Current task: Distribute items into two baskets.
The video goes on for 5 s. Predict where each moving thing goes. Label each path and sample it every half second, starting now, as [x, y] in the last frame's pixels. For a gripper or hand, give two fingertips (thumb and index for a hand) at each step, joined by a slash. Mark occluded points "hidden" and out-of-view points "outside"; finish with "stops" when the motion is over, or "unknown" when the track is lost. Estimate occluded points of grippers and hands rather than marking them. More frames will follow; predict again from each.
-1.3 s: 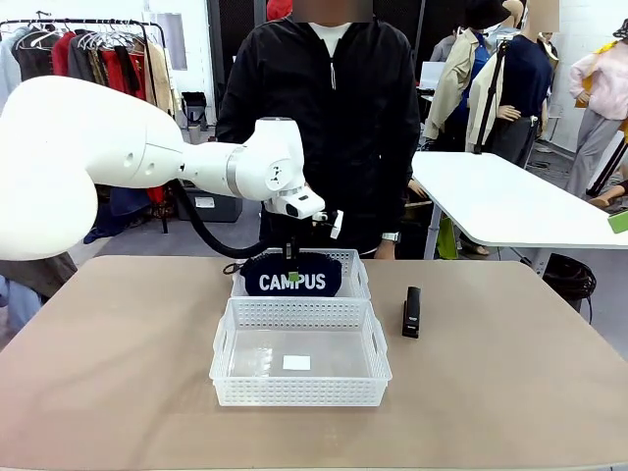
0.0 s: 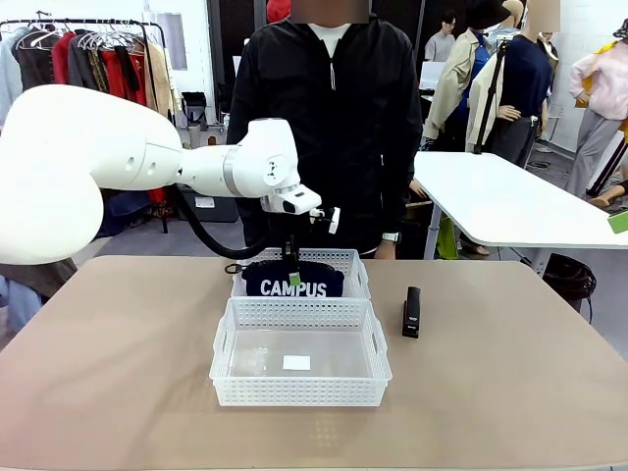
hand on the right: [373, 272]/[380, 284] [373, 272]/[380, 284] [374, 272]/[380, 284] [374, 272]/[381, 284] [374, 272]/[381, 284] [374, 272]/[381, 284] [373, 270]/[380, 281] [371, 259]/[376, 270] [368, 227]/[364, 237] [370, 214]/[380, 227] [375, 206]/[403, 222]
robot's left gripper: [297, 285]/[298, 275] [299, 268]/[299, 251] [299, 267]/[298, 249] [299, 268]/[298, 250] [300, 266]/[299, 249] [286, 219]/[277, 201] [225, 198]/[211, 187] [184, 200]/[173, 197] [136, 201]/[136, 208] [95, 204]/[99, 216] [84, 200]/[89, 213]

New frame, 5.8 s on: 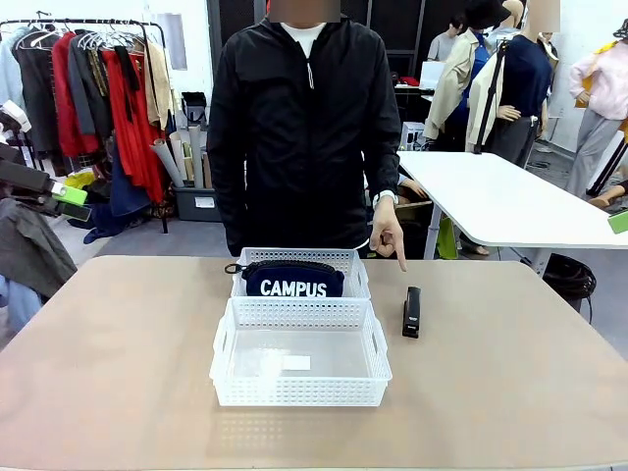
robot's right gripper: [613, 225]/[611, 225] [613, 225]/[611, 225] [602, 229]/[598, 229] [554, 229]/[543, 227] [508, 223]/[486, 216] [484, 225]/[454, 213] [472, 243]/[436, 229] [460, 259]/[422, 244] [452, 270]/[413, 257] [444, 288]/[405, 277] [442, 299]/[402, 290]

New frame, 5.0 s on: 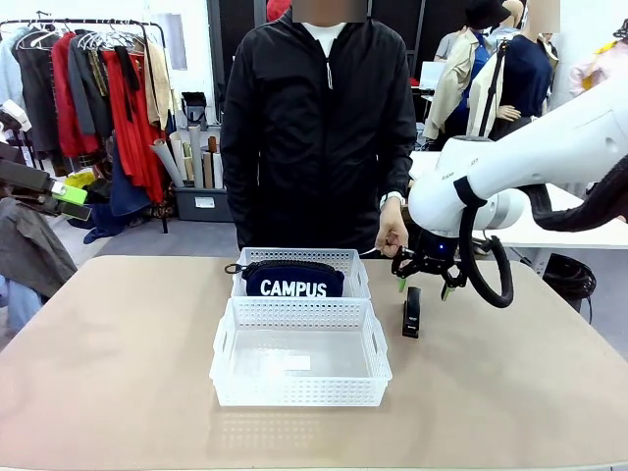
black stapler: [411, 312] [411, 312] [411, 312] [411, 312] [411, 312] [411, 312] [414, 312] [417, 313] [418, 313] [445, 300] [477, 286]
hand on the right: [379, 248]/[407, 270] [375, 249]/[396, 267] [365, 249]/[370, 258] [376, 267]/[384, 280] stops
robot's right gripper: [442, 299]/[402, 290] [436, 309]/[396, 301] [437, 318]/[397, 312] [438, 319]/[397, 313] [438, 319]/[397, 313] [431, 321]/[397, 315] [422, 319]/[407, 317] [422, 319]/[408, 317] [422, 319]/[408, 317] [446, 305]/[431, 307] [484, 287]/[471, 293]

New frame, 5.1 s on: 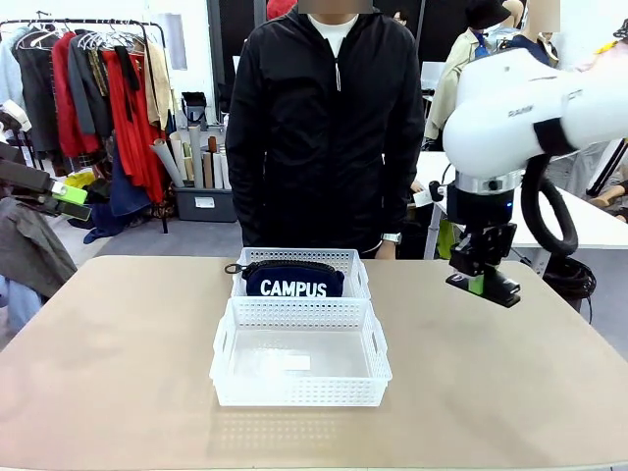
black stapler: [484, 284] [502, 267] [513, 256] [511, 254] [510, 253] [510, 253] [510, 253] [509, 254] [497, 262] [470, 276] [432, 276]
hand on the left: outside outside outside outside [312, 198]/[313, 213] [306, 232]/[297, 261] [303, 252]/[288, 289] [302, 255]/[287, 290] stops
hand on the right: [373, 271]/[380, 283] [373, 275]/[379, 286] [372, 276]/[378, 288] [371, 275]/[377, 287] [368, 274]/[375, 285] [363, 271]/[371, 282] [360, 268]/[368, 280] [360, 268]/[368, 280] [360, 269]/[369, 280] [361, 270]/[370, 282] outside
robot's right gripper: [490, 284]/[478, 290] [509, 265]/[502, 275] [513, 255]/[507, 264] [513, 256]/[507, 265] [513, 256]/[507, 265] [513, 256]/[507, 265] [513, 256]/[507, 265] [513, 256]/[507, 265] [497, 264]/[492, 274] [474, 280]/[469, 291] [440, 284]/[436, 295]

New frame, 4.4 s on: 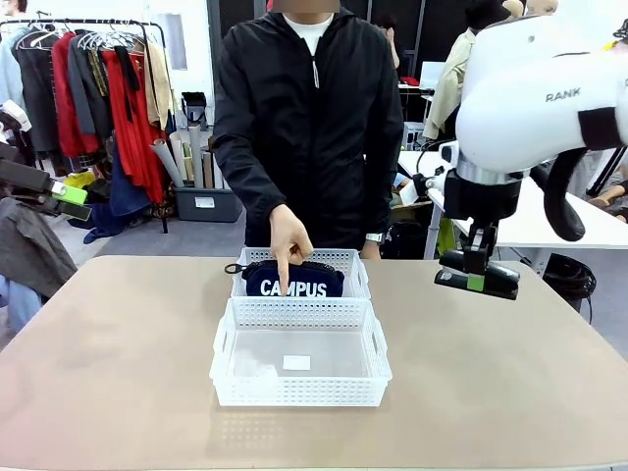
black stapler: [477, 276] [440, 276] [403, 276] [373, 282] [353, 296] [333, 309] [322, 319] [318, 327] [314, 335] [311, 340] [308, 342]
robot's right gripper: [479, 278]/[474, 288] [447, 286]/[443, 297] [404, 276]/[400, 286] [370, 283]/[366, 294] [349, 299]/[347, 310] [331, 311]/[329, 323] [320, 325]/[320, 337] [315, 329]/[317, 340] [312, 336]/[314, 347] [311, 340]/[312, 351] [308, 339]/[309, 351]

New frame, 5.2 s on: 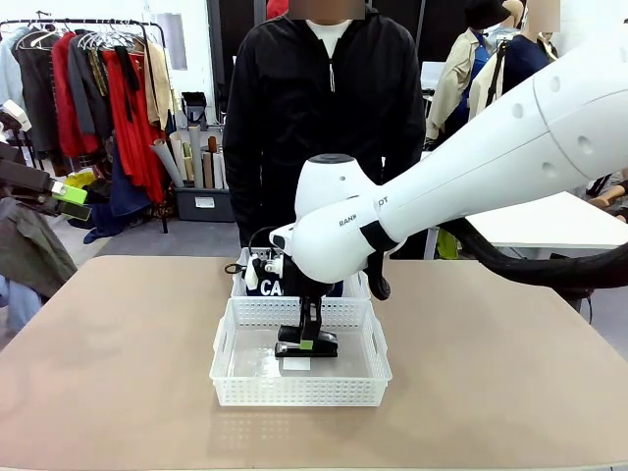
robot's right gripper: [305, 329]/[305, 347] [310, 307]/[306, 341] [312, 309]/[308, 343] [312, 309]/[308, 343] [312, 309]/[307, 343] [336, 257]/[326, 288] [438, 229]/[431, 256] [532, 221]/[524, 247] [536, 226]/[529, 253] [553, 220]/[548, 241] [602, 198]/[615, 204]

